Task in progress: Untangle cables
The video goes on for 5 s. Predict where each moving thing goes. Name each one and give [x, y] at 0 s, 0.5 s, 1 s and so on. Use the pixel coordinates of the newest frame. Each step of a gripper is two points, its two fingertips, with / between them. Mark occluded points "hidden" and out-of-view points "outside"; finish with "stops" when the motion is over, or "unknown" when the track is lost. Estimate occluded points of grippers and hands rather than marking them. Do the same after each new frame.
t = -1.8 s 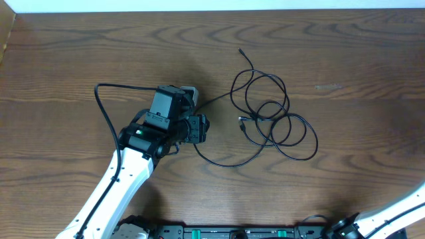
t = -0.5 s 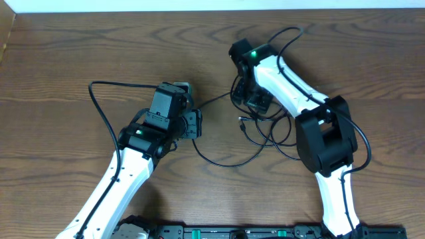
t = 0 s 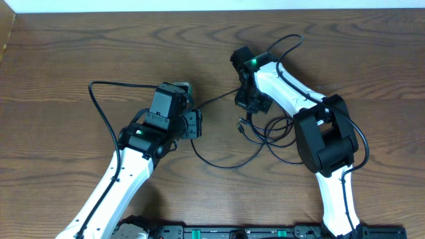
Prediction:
long black cable: [250, 125] [244, 103] [259, 90] [260, 89] [273, 88] [271, 96] [264, 106] [260, 109] stops
short black cable: [271, 118] [269, 74] [276, 39] [282, 41] stops
robot's left gripper: [182, 117]/[201, 118] [182, 116]/[201, 118] [183, 115]/[202, 116] [184, 115]/[203, 116] [184, 114]/[203, 116] [185, 113]/[203, 114] [170, 94]/[191, 96] [169, 96]/[190, 98] stops
robot's right gripper: [253, 110]/[253, 110] [268, 11]/[268, 11] outside outside outside [312, 36]/[312, 36] [251, 94]/[251, 94] [236, 131]/[236, 131] [239, 146]/[240, 144] [235, 157]/[244, 143] [235, 156]/[241, 145]

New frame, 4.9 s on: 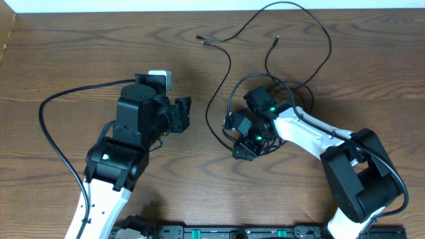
long black cable: [260, 109] [260, 109] [263, 109] [278, 86] [296, 58] [340, 89] [367, 110] [369, 117] [372, 110] stops
robot's left gripper: [169, 98]/[190, 99] [169, 98]/[190, 99] [169, 98]/[190, 99] [169, 102]/[189, 103] [169, 103]/[190, 104] [171, 105]/[191, 105] [172, 105]/[192, 106] [172, 105]/[192, 106] [172, 105]/[192, 106] stops
robot's right gripper: [235, 156]/[242, 144] [235, 157]/[239, 150] [236, 154]/[236, 154] [244, 50]/[244, 50] outside outside outside outside outside [371, 60]/[396, 74] [343, 62]/[361, 89]

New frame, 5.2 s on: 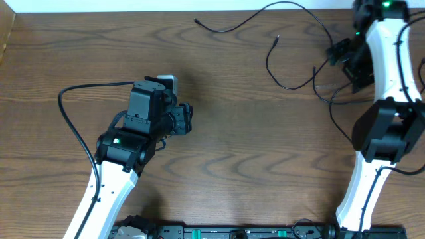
long black cable: [372, 110] [371, 111] [369, 112] [375, 108] [391, 94] [397, 98] [398, 102] [398, 102] [398, 102] [398, 102] [402, 102]
robot's right gripper: [335, 66]/[354, 91] [332, 89]/[352, 109] [340, 105]/[340, 106] [349, 97]/[349, 97] outside outside [412, 60]/outside [340, 50]/[369, 67] [331, 89]/[351, 76] [340, 87]/[344, 85] [344, 87]/[350, 86]

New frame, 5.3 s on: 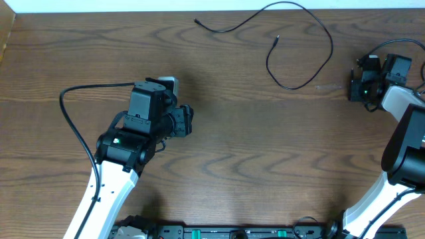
long black cable: [406, 102] [413, 103] [418, 104] [414, 106] stops
robot's right gripper: [353, 88]/[353, 88] [398, 100]/[398, 100] [408, 98]/[424, 111] [402, 88]/[420, 109] [381, 49]/[412, 60] [285, 88]/[314, 75] [277, 106]/[304, 96] [299, 70]/[325, 86] [317, 80]/[335, 100] [279, 81]/[305, 80] [279, 99]/[303, 88]

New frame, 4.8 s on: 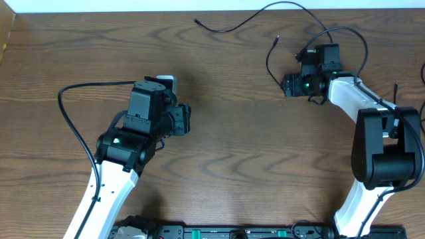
short black cable: [281, 40] [280, 40] [280, 40] [276, 41] [277, 45] [302, 54] [336, 76] [353, 122] [360, 141] stops
robot's right gripper: [282, 86]/[303, 84] [272, 89]/[294, 74] [263, 72]/[282, 64] [244, 72]/[254, 69] [254, 86]/[254, 86] [325, 60]/[325, 60] outside outside [371, 78]/[403, 91] [332, 91]/[365, 90] [316, 101]/[333, 99]

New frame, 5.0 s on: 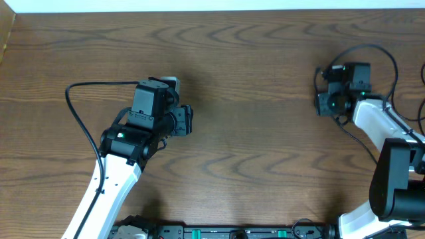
short black cable: [360, 141] [359, 143] [358, 145] [377, 117] [392, 110] [397, 116] [399, 115] [396, 119] [393, 123] stops
robot's right gripper: [316, 101]/[333, 99] [318, 107]/[328, 107] [324, 102]/[324, 102] [391, 0]/[391, 0] outside outside outside outside outside [407, 80]/outside [353, 115]/[382, 126]

